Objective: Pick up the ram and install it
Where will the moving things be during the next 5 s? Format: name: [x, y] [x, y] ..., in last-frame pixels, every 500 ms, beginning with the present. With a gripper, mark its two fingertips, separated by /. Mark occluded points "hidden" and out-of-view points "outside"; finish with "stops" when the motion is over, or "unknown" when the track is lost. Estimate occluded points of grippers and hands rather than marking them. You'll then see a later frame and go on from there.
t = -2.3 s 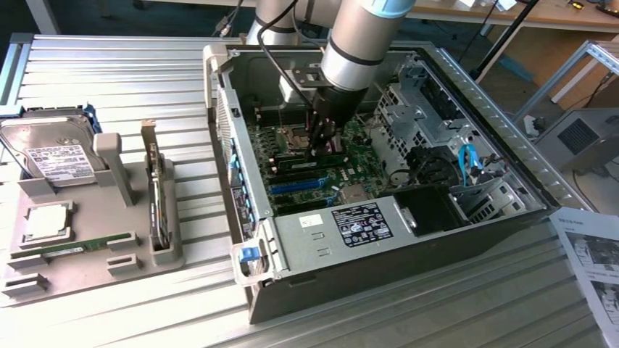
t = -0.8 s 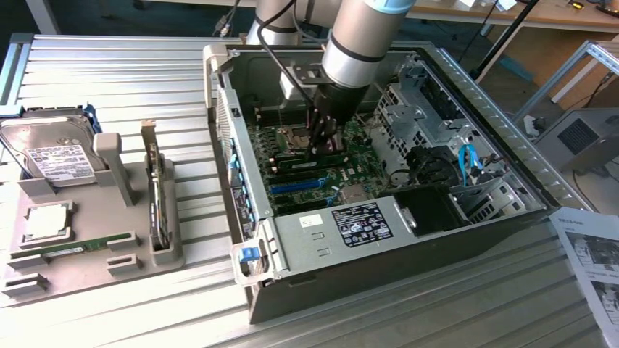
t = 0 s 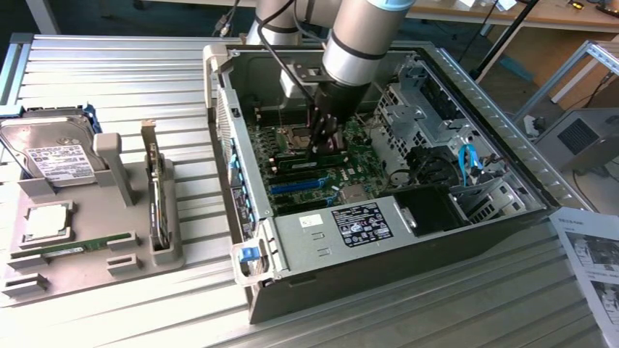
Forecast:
gripper: [313, 156]/[313, 156] [313, 155]/[313, 155] [312, 155]/[312, 155] [305, 156]/[305, 156] [297, 157]/[297, 158] [291, 158]/[291, 158] stops

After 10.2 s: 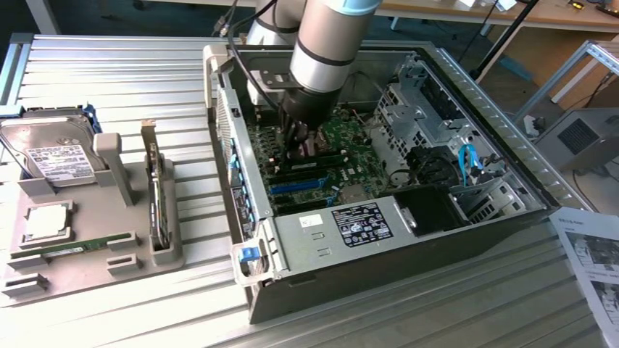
gripper: [289, 163]/[289, 163] [289, 160]/[289, 160] [290, 157]/[290, 157] [291, 153]/[291, 153] [292, 151]/[292, 151] [293, 146]/[293, 146] [294, 140]/[294, 141] [295, 140]/[295, 140] [299, 139]/[299, 139] [303, 139]/[303, 139] [311, 138]/[311, 138]

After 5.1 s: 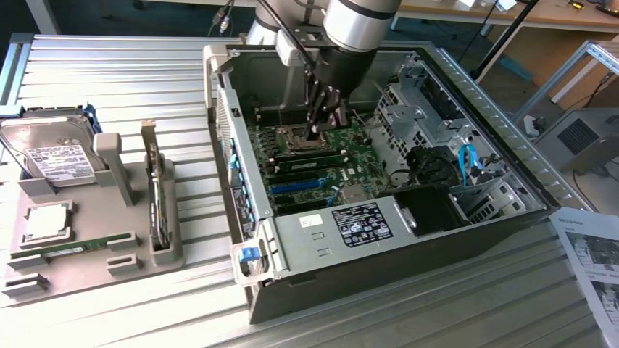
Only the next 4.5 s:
gripper: [312, 138]/[312, 138] [316, 137]/[317, 137] [322, 137]/[323, 137] [323, 137]/[323, 137] [323, 134]/[324, 135] [324, 132]/[325, 132] [325, 132]/[325, 132] stops

